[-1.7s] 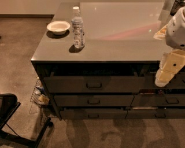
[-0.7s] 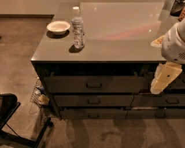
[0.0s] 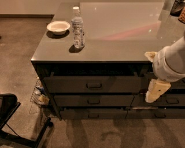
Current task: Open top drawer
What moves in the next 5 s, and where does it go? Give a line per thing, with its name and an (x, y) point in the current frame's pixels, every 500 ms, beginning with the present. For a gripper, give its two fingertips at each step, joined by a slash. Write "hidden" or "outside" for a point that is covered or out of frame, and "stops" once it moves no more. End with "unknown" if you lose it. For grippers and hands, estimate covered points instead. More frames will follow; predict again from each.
white robot gripper with tan fingers: (145, 54)/(149, 101) (138, 57)/(143, 101) (134, 61)/(139, 104) (130, 66)/(135, 108) (122, 73)/(126, 112) (119, 75)/(124, 110) (121, 73)/(126, 106) (123, 72)/(128, 103) (122, 74)/(126, 101) (121, 79)/(124, 99) (125, 92)/(127, 103)

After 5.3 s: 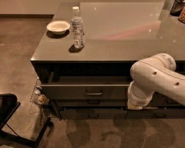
white robot gripper with tan fingers: (129, 101)/(130, 108) (126, 96)/(127, 101) (124, 90)/(125, 94) (122, 86)/(123, 90) (122, 86)/(123, 90) (122, 82)/(124, 94) (122, 71)/(127, 106) (118, 73)/(123, 107) (114, 75)/(120, 108) (112, 78)/(117, 107) (114, 82)/(116, 104)

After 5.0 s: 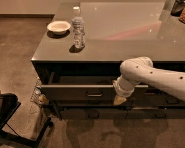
grey drawer with metal handle: (95, 87) (95, 89) (95, 92) (95, 95) (95, 96) (95, 97) (95, 98) (95, 100) (95, 102) (95, 103) (95, 104)
white robot gripper with tan fingers: (114, 82)/(116, 104) (115, 88)/(117, 104) (117, 94)/(118, 105) (120, 100)/(122, 110) (122, 102)/(124, 112) (123, 104)/(126, 114) (124, 106)/(127, 116) (127, 110)/(131, 120) (129, 113)/(133, 123) (135, 118)/(137, 125) (138, 123)/(141, 129)

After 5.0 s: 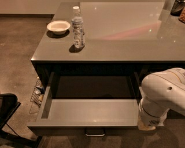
grey drawer with metal handle: (95, 104) (95, 104) (95, 104) (95, 104) (95, 104) (95, 104) (95, 104) (95, 104) (95, 104) (95, 110) (95, 112)
white robot gripper with tan fingers: (138, 123)/(141, 129) (139, 121)/(141, 125) (138, 108)/(140, 111) (129, 95)/(131, 98) (116, 94)/(118, 97) (111, 99)/(113, 102) (115, 109)/(117, 111) (116, 110)/(118, 112) (124, 115)/(126, 118) (129, 119)/(132, 122) (131, 117)/(133, 126)

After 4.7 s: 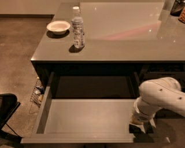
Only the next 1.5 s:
white robot gripper with tan fingers: (130, 120)/(133, 123) (131, 116)/(133, 127) (133, 111)/(133, 131) (133, 108)/(133, 134)

